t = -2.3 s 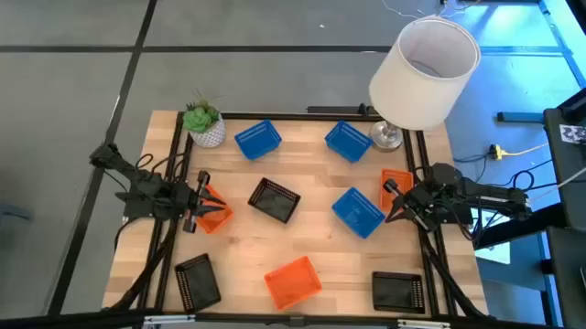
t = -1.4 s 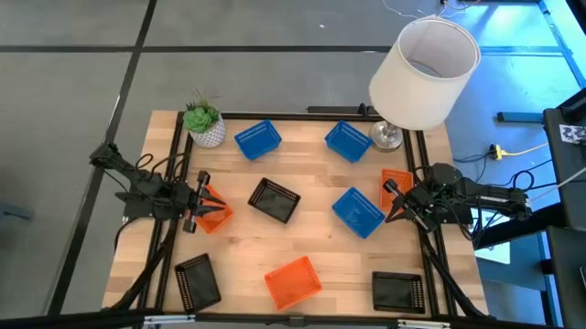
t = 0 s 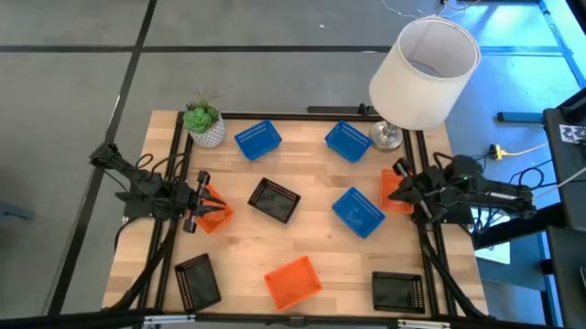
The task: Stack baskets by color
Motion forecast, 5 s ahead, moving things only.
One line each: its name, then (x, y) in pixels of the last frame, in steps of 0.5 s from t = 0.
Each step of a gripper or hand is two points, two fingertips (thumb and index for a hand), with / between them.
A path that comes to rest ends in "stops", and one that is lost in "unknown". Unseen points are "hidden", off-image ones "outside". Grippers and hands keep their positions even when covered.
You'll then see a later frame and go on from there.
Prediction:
blue plastic basket: (358, 212) (358, 212) (358, 212) (358, 212) (358, 212) (358, 212) (356, 204) (352, 184) (345, 144) (347, 134) (350, 137)
robot's right gripper: (388, 197)/(388, 197) (359, 182)/(359, 182) (356, 186)/(357, 184) (349, 201)/(350, 196) (347, 217)/(350, 213) (343, 221)/(345, 217) (340, 219)/(342, 215) (333, 201)/(333, 201) (329, 150)/(329, 150) (337, 139)/(337, 139) (338, 141)/(338, 141)

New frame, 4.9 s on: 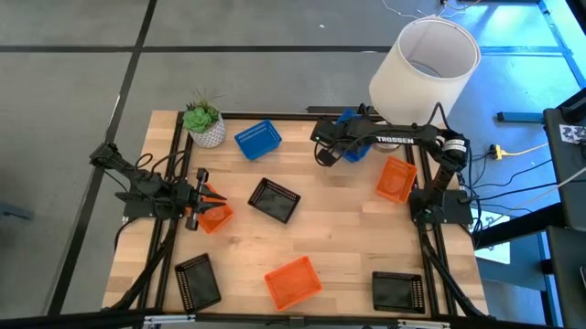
blue plastic basket: (349, 134) (355, 146) (351, 152) stops
blue plastic basket: (348, 141) (353, 147) (351, 152) stops
robot's left gripper: (226, 200)/(225, 204) (226, 200)/(225, 204) (226, 200)/(225, 204) (226, 198)/(226, 202) (221, 178)/(221, 181) (219, 165)/(220, 167) (219, 160)/(221, 162) (223, 159)/(225, 162) (235, 180)/(236, 183) (243, 161)/(244, 164) (241, 157)/(243, 159)
robot's right gripper: (337, 140)/(337, 140) (340, 151)/(340, 151) (335, 162)/(337, 160) (323, 155)/(326, 150) (292, 156)/(293, 150) (291, 151)/(291, 144) (297, 156)/(296, 149) (292, 159)/(291, 152) (295, 173)/(296, 167) (297, 164)/(297, 157) (287, 137)/(287, 130)

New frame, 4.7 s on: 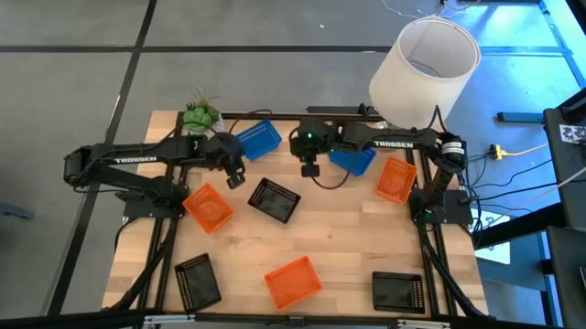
blue plastic basket: (258, 139) (258, 139) (258, 139) (258, 139) (258, 139) (260, 138) (264, 136) (275, 135) (292, 135) (316, 136) (351, 138)
human hand: outside (303, 327)/(303, 319) (295, 325)/(293, 316) (291, 324)/(287, 315) (292, 322)/(287, 311) (294, 321)/(288, 309) (296, 326)/(292, 317) outside outside outside outside
robot's right gripper: (293, 153)/(292, 146) (280, 135)/(280, 128) (282, 145)/(280, 139) (277, 147)/(275, 141) (277, 148)/(275, 142) (277, 147)/(275, 141) (275, 147)/(275, 146) (286, 148)/(286, 148) (309, 151)/(309, 151) (325, 158)/(325, 158) (355, 160)/(355, 160)

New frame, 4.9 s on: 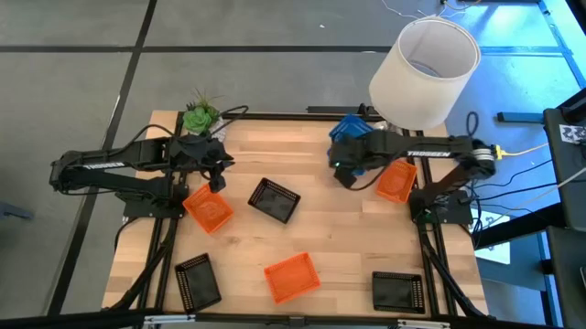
blue plastic basket: (351, 154) (351, 154) (340, 156) (328, 159) (320, 162) stops
blue plastic basket: (351, 154) (351, 154) (340, 156) (328, 159) (320, 162) stops
blue plastic basket: (352, 137) (351, 142) (345, 141) (339, 141) (334, 143) (322, 150) (313, 155) (316, 154) stops
robot's right gripper: (355, 159)/(355, 159) (353, 158)/(353, 158) (348, 162)/(348, 162) (338, 158)/(338, 158) (329, 158)/(329, 158) (308, 166)/(308, 166) (306, 167)/(306, 167) (312, 165)/(312, 165) (314, 166)/(314, 166) (313, 167)/(315, 167) (309, 167)/(311, 166)

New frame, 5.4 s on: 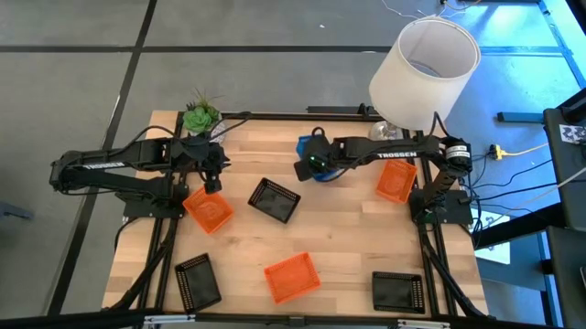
robot's left gripper: (231, 160)/(231, 164) (231, 160)/(231, 164) (231, 160)/(232, 164) (231, 160)/(232, 164) (228, 169)/(228, 172) (211, 207)/(211, 210) (212, 208)/(213, 210) (217, 220)/(217, 221) (218, 220)/(221, 224) stops
robot's right gripper: (310, 166)/(311, 166) (314, 162)/(314, 162) (315, 166)/(316, 165) (314, 163)/(319, 161) (300, 160)/(304, 156) (303, 193)/(306, 187) (311, 200)/(313, 193) (312, 231)/(313, 224) (307, 233)/(307, 225) (300, 235)/(300, 228) (300, 235)/(301, 228)

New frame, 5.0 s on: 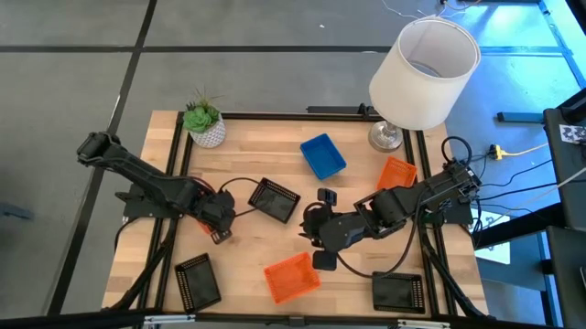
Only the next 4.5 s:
orange plastic basket: (292, 278) (292, 278) (292, 278) (292, 278) (292, 278) (292, 278) (292, 278) (292, 277) (292, 271) (287, 259)
orange plastic basket: (208, 208) (207, 208) (207, 207) (211, 210) (218, 216) (235, 225) (267, 247) (289, 268) (295, 267) (287, 258)
robot's left gripper: (221, 220)/(224, 224) (222, 222)/(224, 226) (225, 218)/(227, 222) (223, 219)/(224, 222) (227, 229)/(227, 229) (230, 248)/(230, 248) (255, 269)/(255, 270) (272, 289)/(272, 289) (275, 288)/(275, 288) (273, 277)/(273, 277)
robot's right gripper: (300, 235)/(301, 228) (300, 235)/(301, 228) (300, 235)/(301, 228) (300, 235)/(301, 228) (303, 241)/(303, 233) (317, 229)/(319, 222) (318, 224)/(321, 216) stops

